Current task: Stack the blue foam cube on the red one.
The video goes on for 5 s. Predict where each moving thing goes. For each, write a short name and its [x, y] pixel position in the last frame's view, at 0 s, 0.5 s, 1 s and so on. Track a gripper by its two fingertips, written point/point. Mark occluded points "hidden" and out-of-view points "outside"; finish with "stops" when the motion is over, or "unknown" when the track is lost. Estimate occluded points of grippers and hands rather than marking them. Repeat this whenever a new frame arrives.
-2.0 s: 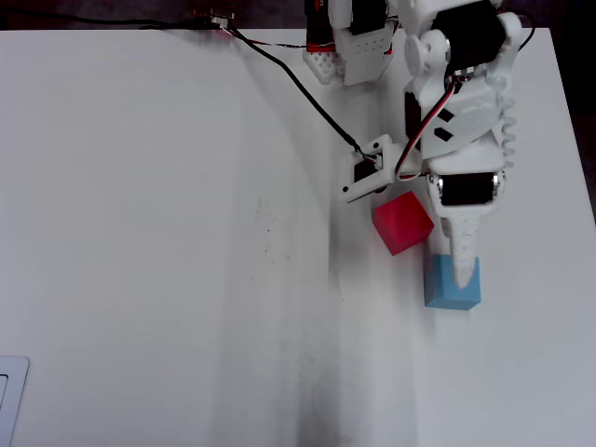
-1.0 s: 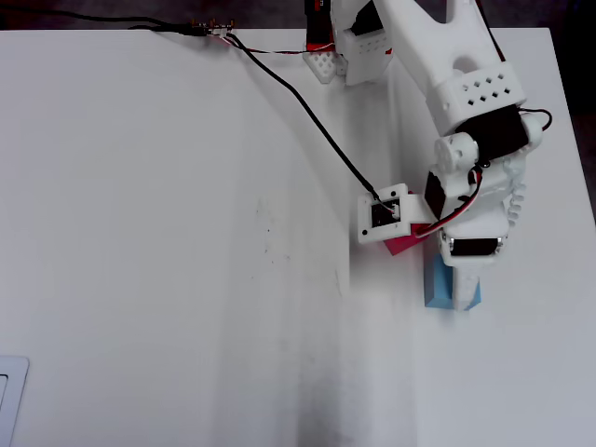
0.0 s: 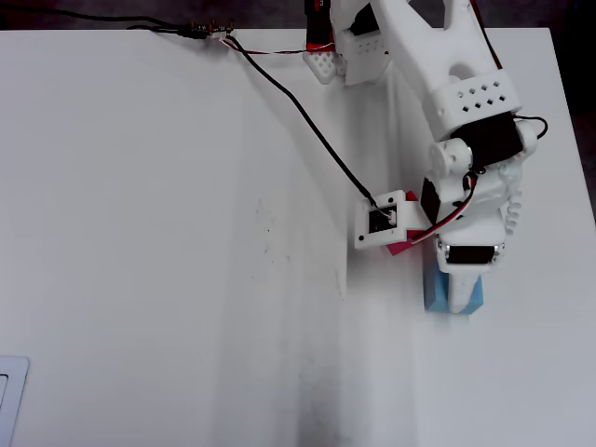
blue foam cube: [453, 286] [469, 243] [456, 200] [419, 186] [404, 199] [401, 208] stops
gripper: [456, 270]/[456, 284] [475, 249]/[476, 263] [458, 185]/[459, 198] [415, 167]/[413, 179] [403, 188]/[400, 200] [399, 196]/[396, 210] [400, 195]/[396, 214] [409, 186]/[404, 211] [416, 146]/[413, 161] [386, 137]/[383, 142] [381, 148]/[379, 152]

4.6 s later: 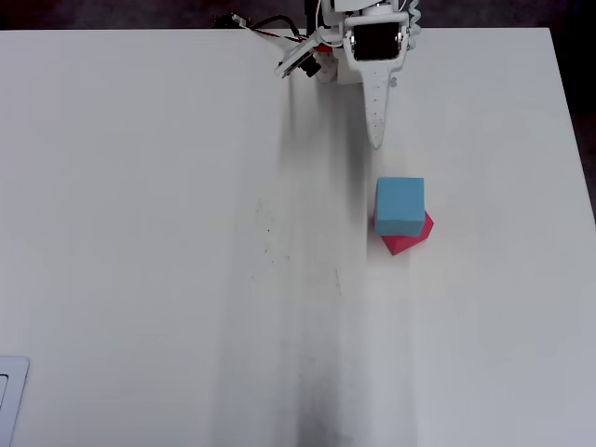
gripper: [382, 140]/[379, 145] [383, 148]/[382, 151] [380, 152]/[379, 154] [380, 151]/[380, 151] [380, 152]/[379, 155] [375, 153]/[373, 157] stops

